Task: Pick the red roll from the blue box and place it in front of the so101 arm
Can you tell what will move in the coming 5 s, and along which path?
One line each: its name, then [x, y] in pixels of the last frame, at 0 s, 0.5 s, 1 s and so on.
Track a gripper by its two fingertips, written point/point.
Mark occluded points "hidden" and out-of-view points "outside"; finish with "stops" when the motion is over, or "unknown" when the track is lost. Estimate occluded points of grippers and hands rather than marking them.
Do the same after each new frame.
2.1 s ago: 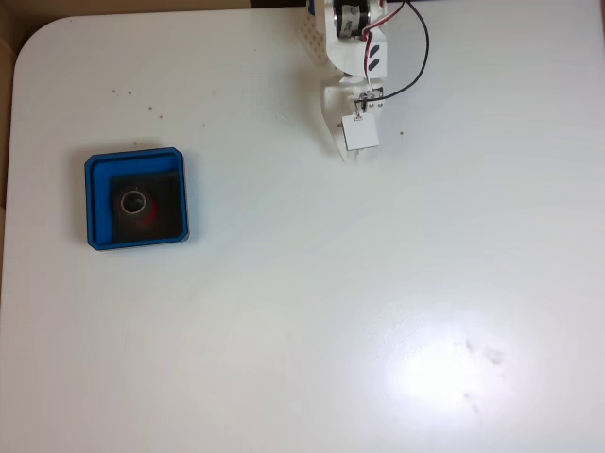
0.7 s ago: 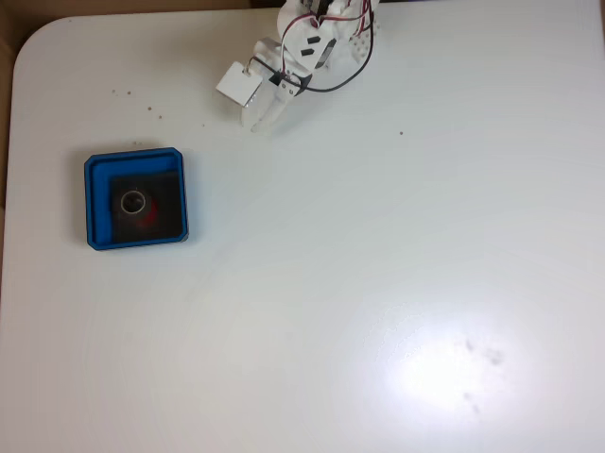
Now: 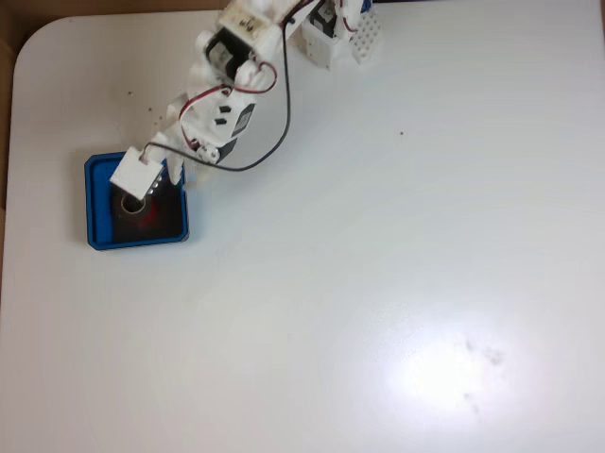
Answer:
red tape roll: [137, 207] [137, 207] [137, 207] [136, 207] [135, 206] [134, 205] [130, 203] [95, 181] [259, 209] [330, 202] [329, 194]
gripper: [173, 190]/[173, 190] [129, 201]/[129, 210] [135, 204]/[134, 228] [130, 208]/[129, 231] [137, 209]/[137, 231] [137, 208]/[137, 225] [138, 208]/[138, 209] [101, 194]/[101, 195] [265, 220]/[266, 221] [340, 212]/[342, 212] [340, 207]/[341, 208]

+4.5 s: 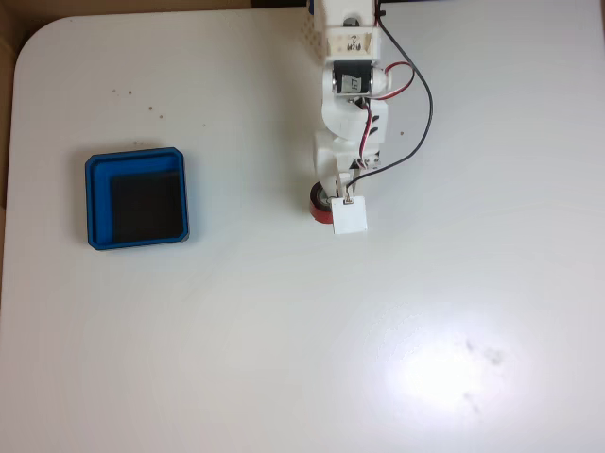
red tape roll: [330, 202] [329, 194] [329, 188] [333, 190] [339, 191] stops
gripper: [340, 212]/[342, 212] [340, 207]/[341, 208] [339, 195]/[341, 196] [352, 198]/[356, 200] [355, 199]/[359, 201] [360, 203]/[365, 204] [360, 174]/[366, 174] [358, 169]/[368, 169] [356, 173]/[365, 173] [356, 173]/[365, 173] [356, 172]/[358, 172]

